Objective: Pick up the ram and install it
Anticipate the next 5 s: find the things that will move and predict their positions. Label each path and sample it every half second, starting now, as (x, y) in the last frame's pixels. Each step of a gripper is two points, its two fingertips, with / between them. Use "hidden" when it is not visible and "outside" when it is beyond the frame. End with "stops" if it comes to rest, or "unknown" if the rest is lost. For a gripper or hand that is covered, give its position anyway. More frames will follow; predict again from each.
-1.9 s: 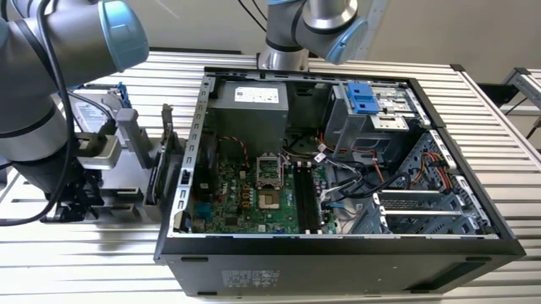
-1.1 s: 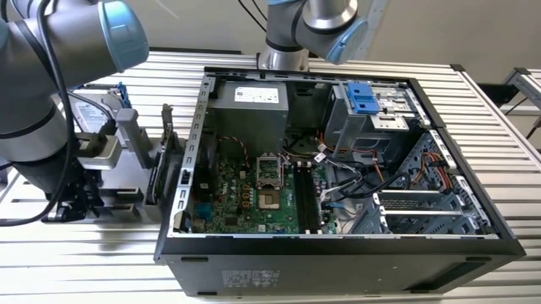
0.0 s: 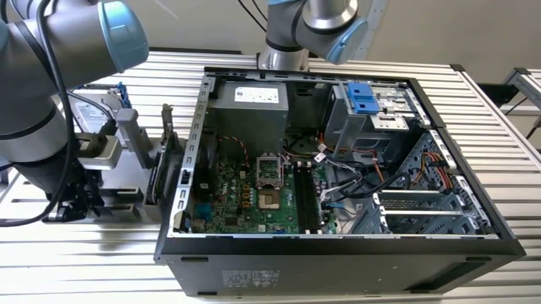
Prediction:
gripper: (82, 231)/(100, 186) (82, 231)/(100, 186) (82, 231)/(100, 186) (91, 217)/(96, 203) (94, 211)/(94, 211) (94, 211)/(94, 211) (94, 211)/(94, 211) (93, 210)/(93, 210) (92, 208)/(92, 208) stops

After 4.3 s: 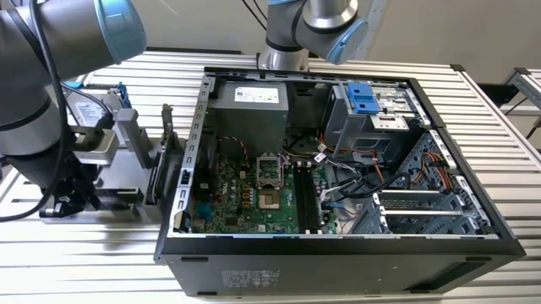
RAM stick: (89, 206) (88, 205) (86, 204) (85, 203) (84, 201) (83, 200) (82, 199) (82, 198) stops
gripper: (91, 207)/(91, 207) (90, 205)/(90, 205) (89, 204)/(89, 204) (88, 203)/(88, 203) (87, 202)/(87, 202) (86, 201)/(86, 201) (85, 199)/(85, 199) (85, 198)/(85, 198) stops

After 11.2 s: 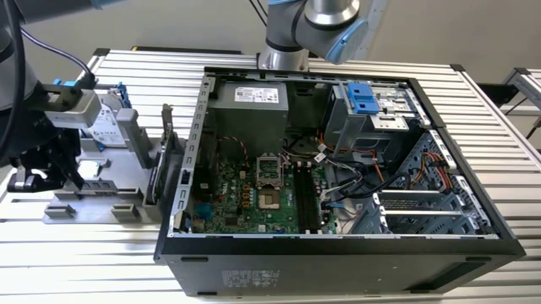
RAM stick: (73, 186) (72, 184) (70, 182) (69, 181) (68, 179) (67, 178) (66, 177) (65, 175) (63, 174) stops
gripper: (75, 186)/(75, 186) (73, 184)/(73, 184) (72, 182)/(72, 182) (71, 181)/(71, 181) (69, 179)/(69, 179) (68, 177)/(68, 177) (67, 176)/(67, 176) (66, 174)/(66, 174) (64, 173)/(64, 173) stops

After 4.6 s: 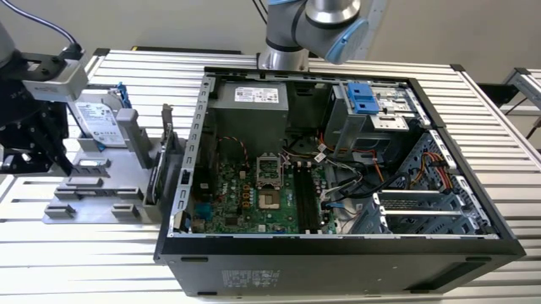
RAM stick: (63, 171) (61, 170) (60, 169) (59, 167) (58, 165) (57, 164) (56, 163) (55, 161) (54, 160) stops
gripper: (63, 171)/(63, 171) (62, 170)/(62, 170) (61, 168)/(61, 168) (59, 167)/(59, 167) (58, 165)/(58, 165) (57, 164)/(57, 164) (56, 162)/(56, 162) (55, 161)/(55, 161) (54, 159)/(54, 159) stops

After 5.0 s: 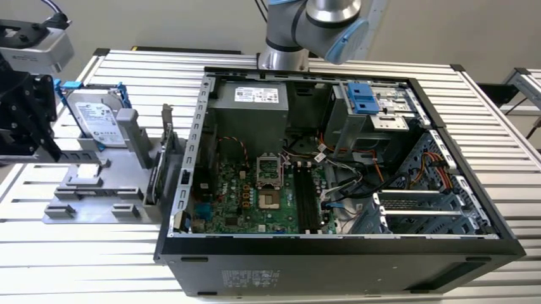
RAM stick: (52, 157) (51, 155) (49, 153) (48, 150) (47, 148) (45, 146) (43, 144) (41, 142) (39, 140) (37, 138) (36, 136)
gripper: (51, 157)/(51, 157) (50, 155)/(50, 155) (48, 152)/(48, 152) (46, 150)/(46, 150) (44, 148)/(44, 148) (43, 146)/(43, 146) (41, 143)/(41, 143) (39, 141)/(39, 141) (37, 139)/(37, 139) (36, 137)/(36, 137) (34, 134)/(34, 134)

